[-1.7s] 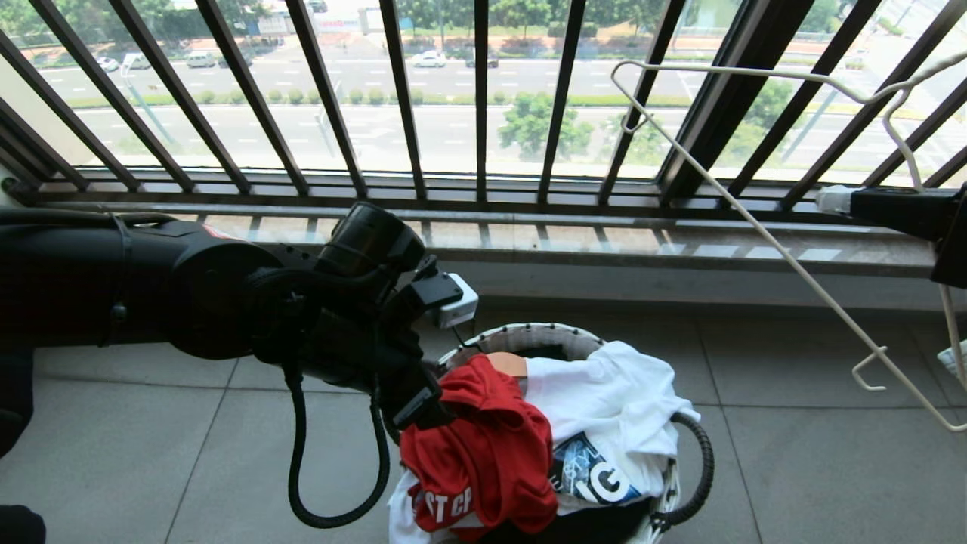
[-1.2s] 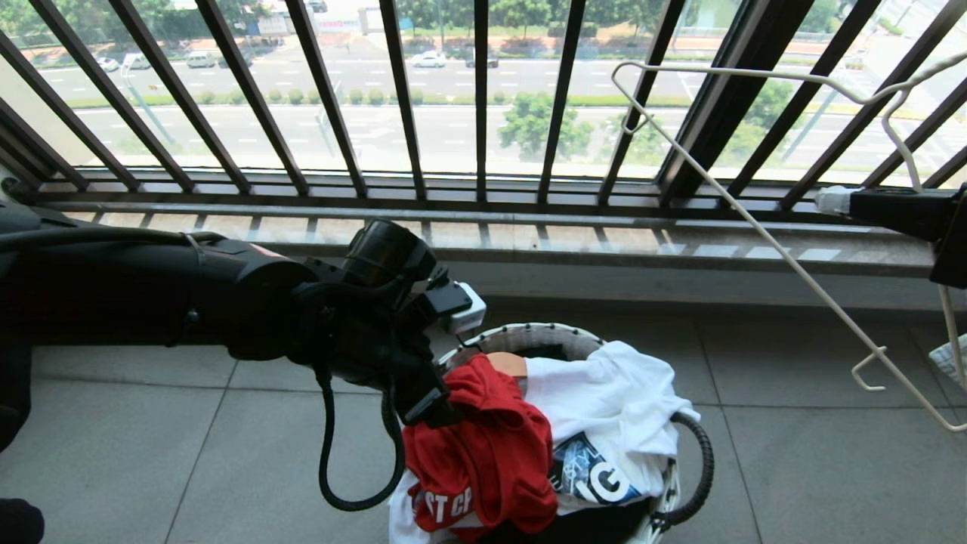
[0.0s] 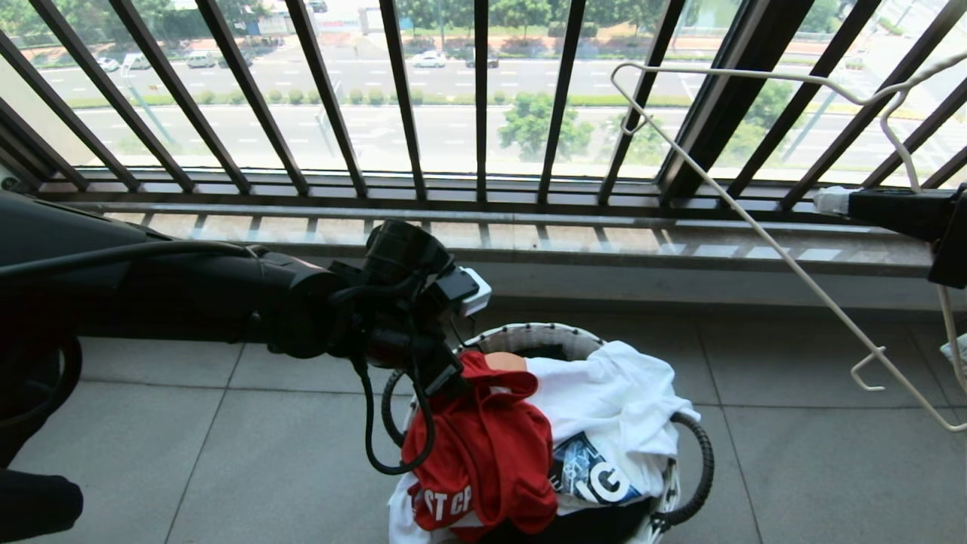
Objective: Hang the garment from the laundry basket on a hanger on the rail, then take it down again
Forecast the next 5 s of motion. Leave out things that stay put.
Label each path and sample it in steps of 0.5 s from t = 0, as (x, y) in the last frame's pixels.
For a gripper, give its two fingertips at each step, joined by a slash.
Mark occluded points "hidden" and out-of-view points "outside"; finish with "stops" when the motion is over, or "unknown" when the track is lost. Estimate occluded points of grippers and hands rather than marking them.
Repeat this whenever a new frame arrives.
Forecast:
white wire hanger: (843, 193) (841, 196) (840, 196) (836, 201) (836, 202) (836, 202) (827, 205) (821, 208) (825, 204) (832, 197) (837, 194)
robot's left gripper: (433, 329)/(477, 385) (452, 330)/(498, 386) (457, 336)/(502, 391) (469, 325)/(515, 377) (475, 340)/(508, 378) (489, 360)/(491, 362) (474, 327)/(476, 329) (437, 367)/(439, 368) (434, 494)/(436, 497) (405, 496)/(435, 529) (408, 439)/(465, 496)
robot's right gripper: (824, 204)/(825, 203) (821, 206)/(823, 205) (819, 207)/(821, 206) (812, 211)/(814, 210) (811, 211)/(813, 210) (811, 211)/(813, 210) (811, 211)/(813, 210) (797, 219)/(799, 218) (807, 212)/(808, 211) (813, 208)/(815, 207) (819, 205)/(821, 204)

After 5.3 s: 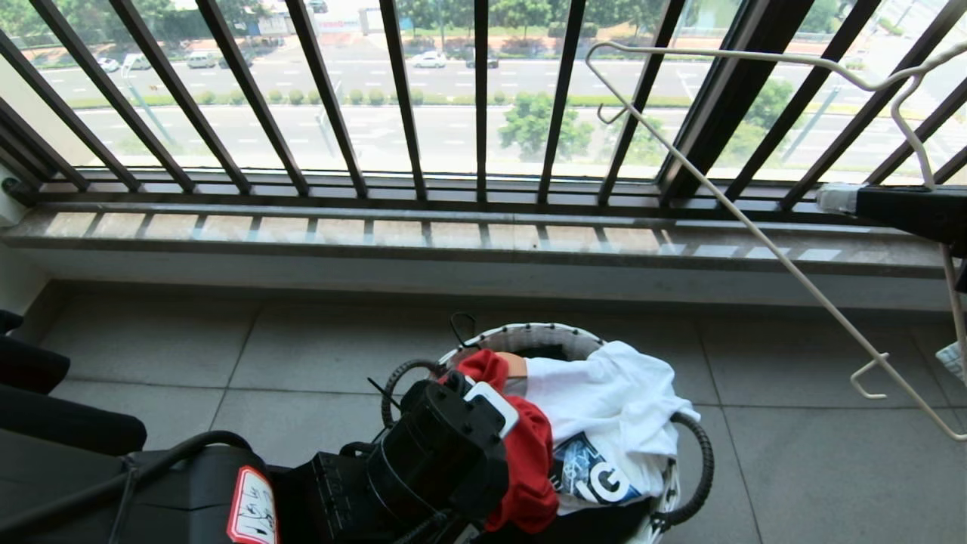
robot's left gripper: (425, 432)/(486, 500) (414, 430)/(473, 503) (400, 397)/(462, 467) (383, 374)/(450, 439) (393, 380)/(458, 443) (409, 379)/(474, 439) (410, 382)/(473, 439) (379, 384)/(441, 442) (371, 374)/(434, 430) stops

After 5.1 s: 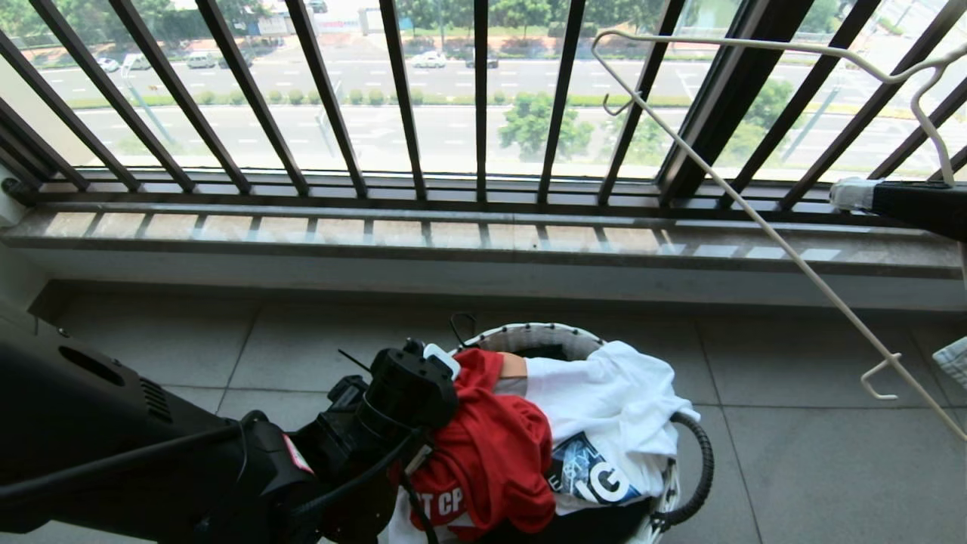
red T-shirt with white print: (478, 449) (478, 449) (478, 447) (467, 435) (460, 427) (458, 425) (456, 422) (455, 423) (453, 425) (450, 428) (445, 420)
white wire hanger: (851, 184) (849, 186) (848, 187) (831, 201) (820, 209) (820, 209) (821, 209) (823, 209) (824, 211) (826, 212) (811, 264)
robot's left gripper: (365, 378)/(427, 427) (378, 388)/(410, 414) (402, 388)/(404, 390) (413, 324)/(415, 326) (421, 297)/(425, 299) (420, 299)/(423, 300) (417, 289)/(420, 290) (418, 277)/(420, 278) (418, 280)/(421, 282) (418, 282)/(421, 283) (415, 260)/(418, 261)
robot's right gripper: (840, 197)/(841, 195) (839, 197)/(840, 196) (835, 199)/(837, 197) (809, 209)/(810, 209) (797, 214)/(797, 213) (796, 213)/(797, 212) (797, 212)/(798, 211) (802, 212)/(803, 212) (807, 209)/(808, 209) (806, 212)/(807, 211) (791, 271)/(793, 270)

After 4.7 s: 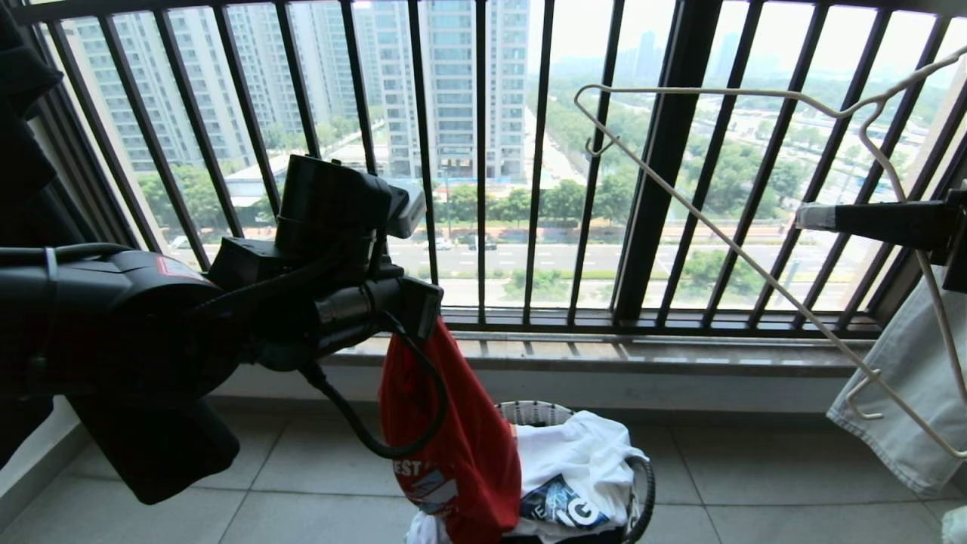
red T-shirt with white print: (449, 429) (442, 412) (440, 408) (440, 408) (444, 410) (443, 406) (440, 404) (449, 410) (469, 421) (487, 413) (502, 401)
white wire hanger: (826, 213) (797, 308) (731, 375) (669, 386) (634, 363) (620, 365) (616, 368) (611, 361) (609, 355) (619, 346) (623, 343)
robot's left gripper: (418, 284)/(421, 285) (409, 245)/(412, 245) (407, 233)/(411, 233) (409, 229)/(412, 230) (426, 234)/(429, 234) (415, 222)/(419, 223) (411, 221)/(414, 221) (437, 229)/(441, 230) (478, 249)/(482, 250) (529, 246)/(533, 247) (578, 247)/(582, 247)
robot's right gripper: (802, 219)/(803, 218) (789, 332)/(790, 329) (740, 406)/(740, 402) (673, 425)/(673, 421) (633, 388)/(634, 386) (612, 381)/(613, 380) (609, 375)/(611, 374) (598, 381)/(599, 380) (613, 355)/(614, 354) (626, 345)/(627, 343) (626, 346)/(628, 345)

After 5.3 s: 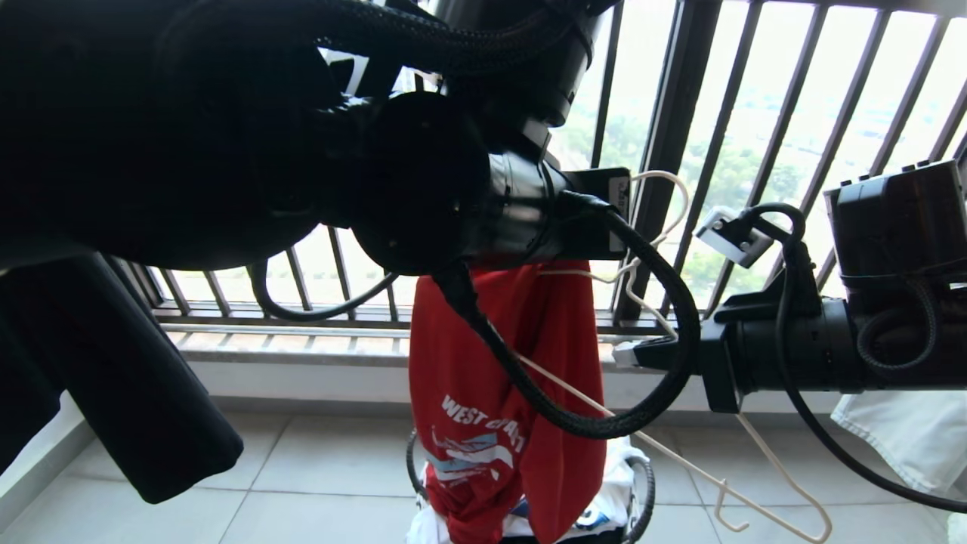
red T-shirt with white print: (506, 387) (477, 374) (471, 370) (470, 364) (487, 372) (504, 381) (519, 389) (524, 387) (523, 394) stops
white wire hanger: (615, 351) (617, 351) (628, 338) (630, 331) (631, 329) (626, 332) (619, 335) (611, 332) (607, 346) (602, 350) (601, 339)
robot's left gripper: (579, 219)/(584, 219) (480, 176)/(484, 176) (467, 173)/(471, 173) (482, 156)/(487, 156) (546, 157)/(552, 157) (596, 213)/(602, 213) (643, 233)/(648, 232) (686, 223)/(692, 222) (690, 216)/(696, 216) (705, 216)/(711, 216) (625, 223)/(630, 223)
robot's right gripper: (620, 357)/(622, 356) (623, 360)/(624, 358) (635, 343)/(637, 342) (641, 336)/(643, 334) (643, 334)/(645, 333) (642, 335)/(644, 333) (624, 342)/(626, 340) (609, 327)/(611, 326) (598, 349)/(600, 348) (580, 354)/(582, 353) (584, 342)/(585, 341)

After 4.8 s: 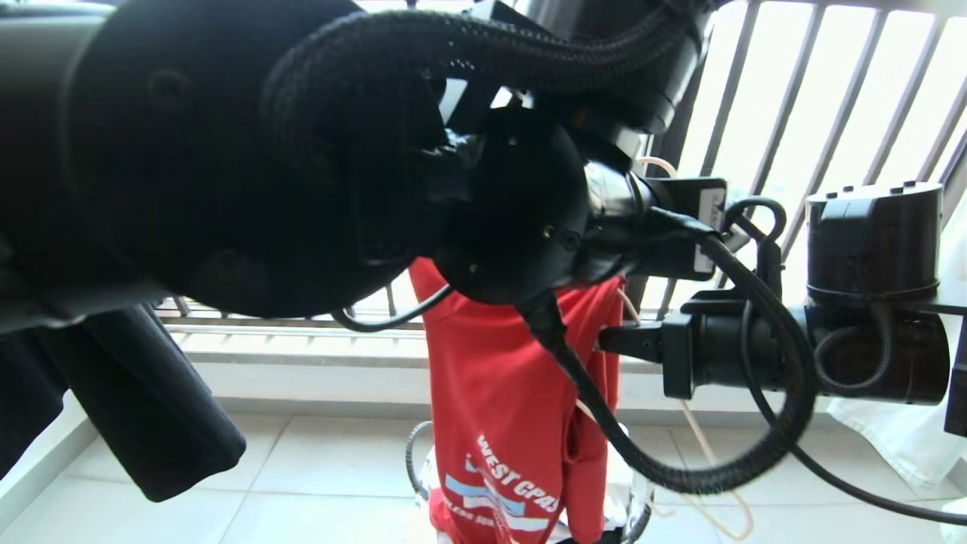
red T-shirt with white print: (520, 396) (518, 390) (521, 387) (525, 386) (530, 385) (534, 379) (536, 378) (536, 377) (520, 382) (501, 396) (486, 419)
white wire hanger: (598, 340) (604, 337) (610, 333) (615, 330) (619, 326) (623, 320) (626, 319) (626, 319) (611, 320) (591, 330) (576, 357)
robot's left gripper: (653, 222)/(659, 222) (613, 213)/(619, 213) (592, 211)/(597, 211) (598, 223)/(602, 223) (599, 223)/(631, 231) (578, 204)/(674, 229) (522, 243)/(639, 285) (415, 245)/(497, 268) (360, 242)/(363, 242) (335, 244)/(337, 245) (369, 324)/(371, 332)
robot's right gripper: (580, 345)/(582, 344) (588, 339)/(589, 338) (592, 336)/(593, 335) (596, 332)/(598, 331) (598, 331)/(599, 330) (601, 325)/(603, 324) (604, 323)/(606, 322) (604, 325)/(605, 324) (599, 318)/(601, 317) (579, 338)/(580, 336) (575, 384)/(575, 381)

